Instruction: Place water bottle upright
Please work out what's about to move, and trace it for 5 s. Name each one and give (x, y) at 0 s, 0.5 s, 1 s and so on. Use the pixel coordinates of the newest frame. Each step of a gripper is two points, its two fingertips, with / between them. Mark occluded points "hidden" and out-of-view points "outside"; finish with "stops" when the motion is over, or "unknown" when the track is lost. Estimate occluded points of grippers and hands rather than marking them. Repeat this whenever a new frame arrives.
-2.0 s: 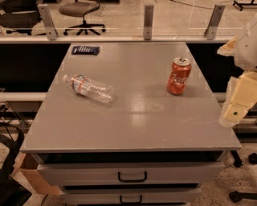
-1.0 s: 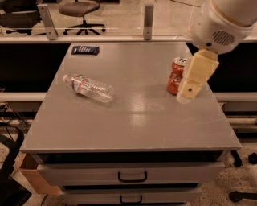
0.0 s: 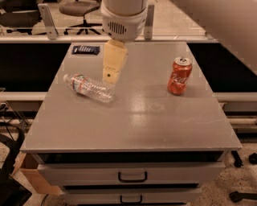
clear plastic water bottle: (90, 88) (90, 88) (90, 88) (90, 88) (90, 88) (90, 88) (90, 88) (90, 88) (89, 89) (86, 89) (84, 86)
robot gripper: (108, 85)/(125, 27) (101, 84)/(121, 28) (79, 83)/(107, 31) (68, 87)/(99, 40) (63, 93)/(97, 51) (64, 97)/(100, 57) (66, 99)/(104, 62) (67, 100)/(107, 67) (74, 99)/(101, 75) (81, 96)/(93, 81) (79, 93)/(89, 80)

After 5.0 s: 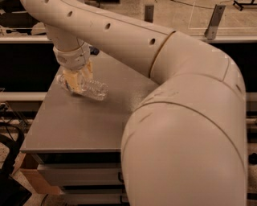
clear plastic water bottle: (84, 86) (84, 86) (82, 81) (80, 74) (81, 70) (81, 65) (84, 61) (83, 66) (81, 67) (78, 64) (77, 60)
robot gripper: (79, 93)/(89, 80) (79, 93)/(89, 79) (78, 87)/(88, 74) (76, 80)/(86, 68) (76, 75)/(85, 64) (76, 69)/(84, 59) (79, 66)/(85, 57) (77, 73)/(86, 63) (74, 75)/(86, 65) (71, 73)/(86, 63) (70, 68)/(85, 58)

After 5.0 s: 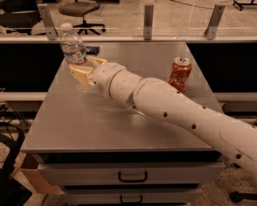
clear plastic water bottle: (77, 60) (78, 63) (80, 66) (81, 68) (82, 69) (82, 68) (82, 68) (83, 67) (81, 67) (82, 63) (86, 62)
robot gripper: (70, 68)/(85, 58) (72, 73)/(87, 61) (73, 76)/(88, 63) (75, 77)/(90, 65) (76, 77)/(91, 66) (77, 77)/(91, 65) (77, 76)/(91, 65) (77, 76)/(92, 65) (75, 74)/(90, 64) (76, 71)/(91, 61) (80, 69)/(95, 61)

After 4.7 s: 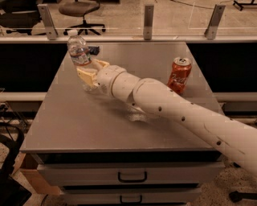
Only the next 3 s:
clear plastic water bottle: (84, 62) (88, 62) (92, 64) (97, 68) (100, 70) stops
robot gripper: (77, 70)/(92, 60) (81, 69)/(96, 61) (86, 71)/(101, 62) (90, 75)/(106, 66) (93, 77)/(109, 69) (94, 79)/(110, 71) (93, 80)/(109, 71)

